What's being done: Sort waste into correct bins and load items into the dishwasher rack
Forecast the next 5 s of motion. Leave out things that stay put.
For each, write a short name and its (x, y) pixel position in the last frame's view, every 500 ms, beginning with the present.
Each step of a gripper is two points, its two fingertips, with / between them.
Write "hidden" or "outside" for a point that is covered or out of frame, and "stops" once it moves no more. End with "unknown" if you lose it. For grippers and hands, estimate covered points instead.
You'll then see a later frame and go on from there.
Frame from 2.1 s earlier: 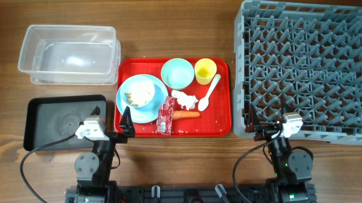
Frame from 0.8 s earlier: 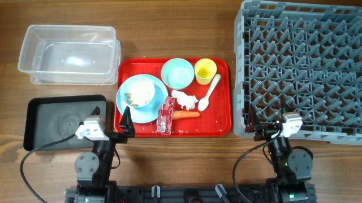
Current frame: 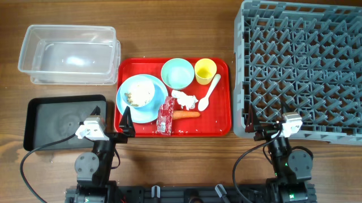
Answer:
red snack wrapper: (166, 116) (166, 116) (165, 117) (165, 116) hidden hidden (74, 37) hidden (104, 62) stops
crumpled white napkin: (184, 100) (184, 100) (184, 100) (184, 100) (184, 100) (184, 100) (184, 100) (184, 100) (185, 100) (183, 97) (165, 78)
robot's left gripper: (99, 108)/(127, 107) (101, 109)/(128, 106) (104, 110)/(132, 104) (134, 107)/(160, 107) (161, 127)/(164, 127) (124, 72)/(124, 72) (78, 54)/(96, 43) (122, 65)/(149, 60) (174, 96)/(198, 92) (185, 98)/(185, 98) (134, 63)/(134, 63)

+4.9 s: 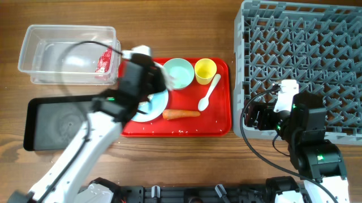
crumpled white napkin: (165, 78) hidden (75, 65) stops
light blue bowl: (139, 92) (139, 92) (139, 92) (130, 96) (120, 100) (108, 105) (94, 109) (90, 110) (86, 111) (84, 111) (81, 107)
rice and food scraps: (139, 94) (139, 94) (139, 94) (131, 98) (121, 103) (107, 108) (88, 114) (87, 121) (87, 128) stops
robot's left gripper: (162, 75)/(162, 75) (74, 55)/(84, 46) (127, 70)/(137, 67) (150, 94)/(159, 93) (150, 96)/(150, 96) (112, 93)/(112, 93) (95, 96)/(95, 96) (86, 96)/(86, 96) (77, 100)/(77, 100) (75, 99)/(75, 99) (72, 96)/(72, 96)

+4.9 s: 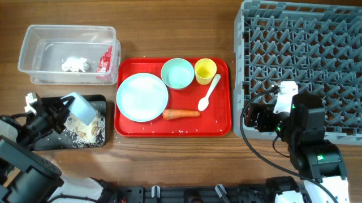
light blue bowl: (80, 108) (84, 103) (130, 96) (150, 98) stops
yellow cup: (205, 71) (205, 71) (205, 71) (205, 71) (205, 71) (206, 72) (209, 78) (213, 79) (217, 78) (219, 76) (247, 74)
robot's left gripper: (74, 97)/(74, 97) (71, 94)/(71, 94) (138, 86)/(138, 86) (161, 96)/(166, 96) (179, 58)/(194, 59) (196, 68)/(203, 69) (192, 69)/(192, 69) (195, 69)/(195, 69) (204, 77)/(204, 77) (204, 77)/(204, 77) (176, 94)/(186, 88)
robot's right gripper: (245, 104)/(274, 103) (245, 104)/(274, 103) (245, 104)/(274, 103) (245, 104)/(273, 104) (245, 105)/(273, 105) (245, 105)/(273, 105) (246, 105)/(275, 106) (219, 94)/(239, 79) (213, 98)/(222, 79) (215, 93)/(223, 80) (235, 94)/(251, 92)

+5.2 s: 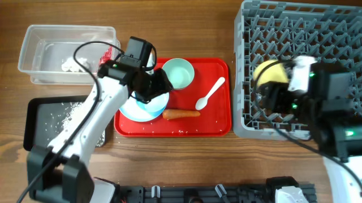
yellow cup: (270, 74) (324, 88) (328, 99) (323, 104) stops
mint green bowl: (178, 74) (178, 74) (178, 74) (178, 74) (178, 74) (178, 74) (227, 39) hidden hidden hidden hidden
robot's left gripper: (161, 93)/(172, 88) (157, 90)/(168, 85) (156, 89)/(167, 85) (138, 96)/(153, 91) (89, 108)/(112, 91) (89, 108)/(112, 91) (89, 108)/(112, 91) (89, 108)/(112, 91) (89, 105)/(111, 87) stops
robot's right gripper: (262, 87)/(283, 89) (326, 83)/(344, 96) (317, 90)/(339, 109) (303, 79)/(324, 97) (202, 62)/(225, 58) (190, 78)/(194, 78) (250, 42)/(251, 42) outside outside (361, 52)/outside outside

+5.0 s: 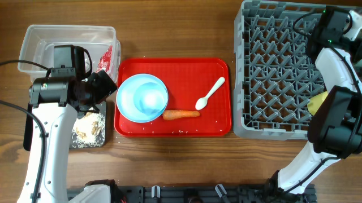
yellow cup: (323, 104) hidden (323, 104) (330, 102) (335, 100) (335, 100) (328, 104) (317, 109) hidden hidden hidden
mint green bowl: hidden (337, 51) (326, 54) (322, 52) (319, 50) (319, 51) (319, 53) (317, 58) stops
grey dishwasher rack: (304, 72) (304, 72) (304, 72) (303, 74) (303, 75) (303, 76) (300, 76) (296, 76) stops
robot's right gripper: outside (327, 50)/(338, 51) (264, 68)/(273, 68) (263, 102)/(270, 103) (261, 107)/(267, 108) (250, 91)/(256, 93) (238, 82)/(244, 82) (269, 93)/(275, 94) (278, 124)/(278, 125) (285, 136)/(285, 136) (286, 140)/(286, 140)

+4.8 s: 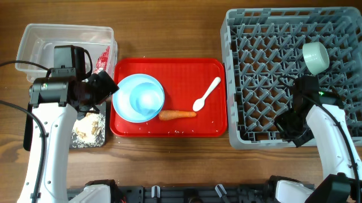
light blue bowl: (147, 99) (145, 99) (145, 99) (145, 99) (145, 99) (151, 97) (239, 38) (329, 38) (302, 48) (287, 51) hidden
orange carrot: (177, 115) (176, 116) (176, 116) (176, 116) (176, 116) (179, 125) stops
robot's left gripper: (89, 105)/(112, 87) (89, 105)/(112, 87) (89, 105)/(113, 87) (82, 110)/(107, 90) (65, 118)/(88, 94) stops
robot's right gripper: (286, 139)/(286, 139) (287, 142)/(287, 142) (290, 121)/(292, 123) (218, 74)/(232, 73) (157, 101)/(166, 97) (166, 96)/(166, 96) (262, 34)/(262, 34) (332, 42)/(332, 42) (306, 54)/(307, 54) (283, 65)/(285, 65) (221, 54)/(237, 50)

